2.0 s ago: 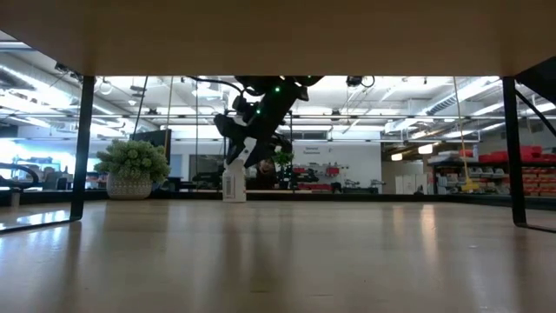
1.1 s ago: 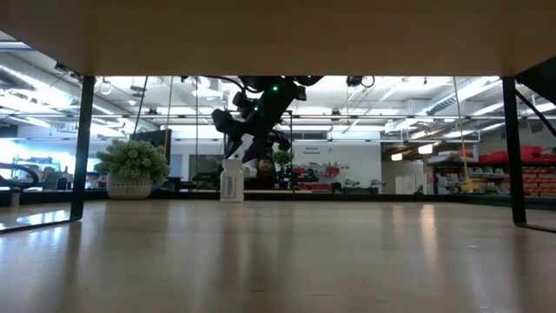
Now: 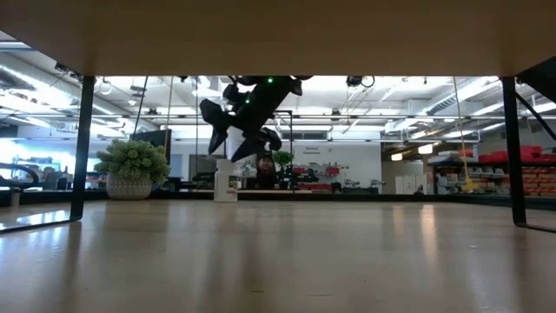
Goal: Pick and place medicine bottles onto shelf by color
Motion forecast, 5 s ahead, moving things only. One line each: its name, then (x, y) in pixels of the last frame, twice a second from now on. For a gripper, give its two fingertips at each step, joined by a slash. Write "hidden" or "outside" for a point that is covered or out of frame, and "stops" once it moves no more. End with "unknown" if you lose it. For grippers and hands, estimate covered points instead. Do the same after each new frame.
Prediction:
white medicine bottle: (226, 181) (226, 181) (226, 181) (226, 181) (226, 181) (225, 181) (221, 180) (218, 181) (187, 185) (110, 183) (83, 189)
right gripper: (209, 154)/(231, 162) (215, 146)/(245, 153) (212, 151)/(242, 158) (210, 156)/(239, 162) (214, 159)/(237, 164) (217, 160)/(234, 164) (217, 158)/(228, 161) (213, 158)/(227, 160) (202, 154)/(227, 161) (180, 150)/(208, 162) (154, 149)/(186, 164)

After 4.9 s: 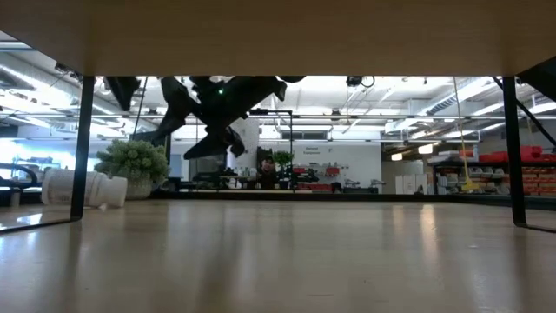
white medicine bottle: (83, 189) (79, 189) (79, 190) (81, 191) (95, 182) (122, 133) hidden hidden hidden hidden hidden
left gripper: (127, 110)/(122, 101) (85, 132)/(89, 127) (80, 159)/(86, 156) (65, 180)/(77, 178) (75, 181)/(84, 179) (105, 132)/(110, 129) outside outside outside outside outside
right gripper: (151, 143)/(183, 157) (167, 170)/(197, 190) (173, 172)/(202, 194) (180, 177)/(209, 199) (181, 172)/(209, 197) (185, 161)/(209, 191) (173, 85)/(175, 113) outside outside outside outside

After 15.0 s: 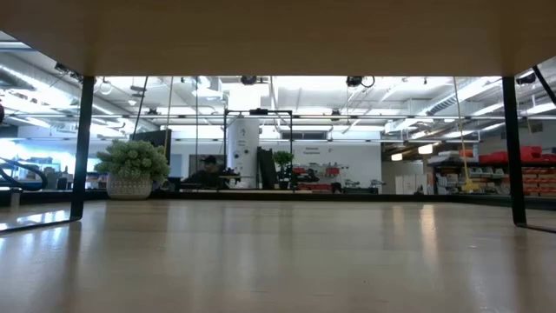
right gripper: outside outside outside outside outside (406, 77)/(400, 85) (408, 83)/(403, 90) (411, 90)/(407, 96) (414, 97)/(411, 102) (520, 77)/(516, 82) outside

